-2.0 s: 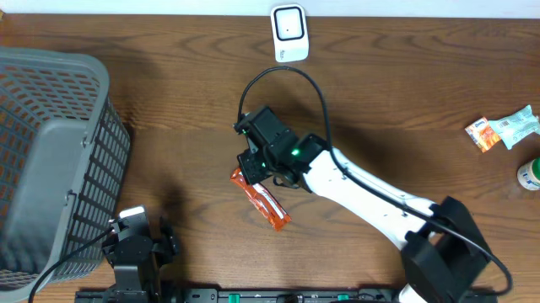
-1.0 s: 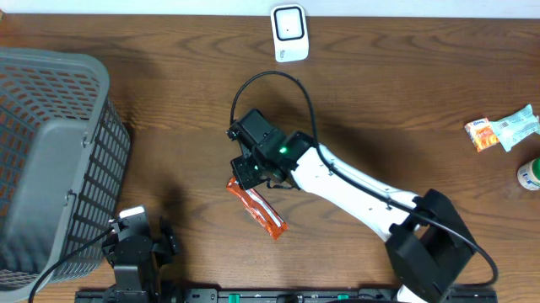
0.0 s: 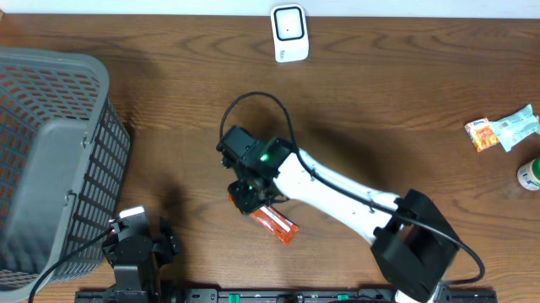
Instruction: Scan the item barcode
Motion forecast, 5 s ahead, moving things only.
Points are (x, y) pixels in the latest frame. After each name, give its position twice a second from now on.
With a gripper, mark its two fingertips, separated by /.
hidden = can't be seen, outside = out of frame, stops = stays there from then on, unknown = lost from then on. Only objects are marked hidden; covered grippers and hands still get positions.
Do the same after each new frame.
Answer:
red snack bar: (263, 218) (265, 209) (267, 200) (269, 193) (269, 193) (269, 192) (270, 179) (283, 162) (302, 151) (323, 118) (313, 15)
robot's right gripper: (240, 206)/(242, 205) (256, 227)/(256, 227) (296, 192)/(297, 191) (254, 195)/(290, 199) (263, 171)/(296, 194) (268, 171)/(286, 186) (279, 173)/(279, 173) (291, 148)/(291, 148) (301, 150)/(301, 150) (328, 96)/(328, 96) (314, 9)/(314, 9)

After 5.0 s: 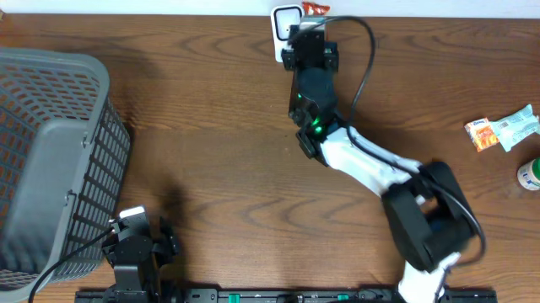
red snack bar: (313, 15) (296, 10) (292, 15) (288, 20) hidden (475, 130) (480, 135) (488, 144) (496, 154) (499, 157) (499, 157)
robot's right gripper: (314, 9)/(314, 9) outside (276, 2)/(276, 2) (270, 14)/(270, 14) (327, 20)/(327, 20) (454, 60)/(454, 60) (499, 118)/(499, 118) (516, 142)/(524, 145) (508, 61)/outside (515, 73)/outside (505, 274)/outside

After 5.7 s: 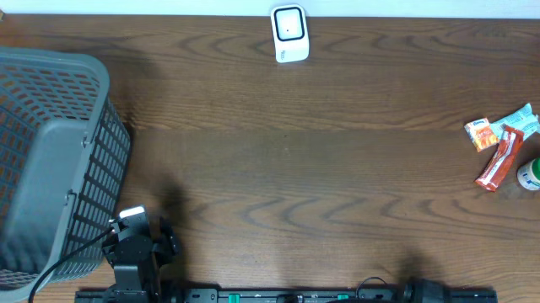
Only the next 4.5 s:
robot's left gripper: (123, 226)/(162, 218) (123, 226)/(162, 218) (123, 226)/(162, 218) (123, 226)/(162, 218) (123, 226)/(162, 218) (123, 226)/(161, 218) (121, 171)/(163, 165) (136, 172)/(175, 168) stops
robot's right gripper: outside outside (422, 169)/(485, 159) (401, 162)/(449, 160) (393, 169)/(437, 171) stops

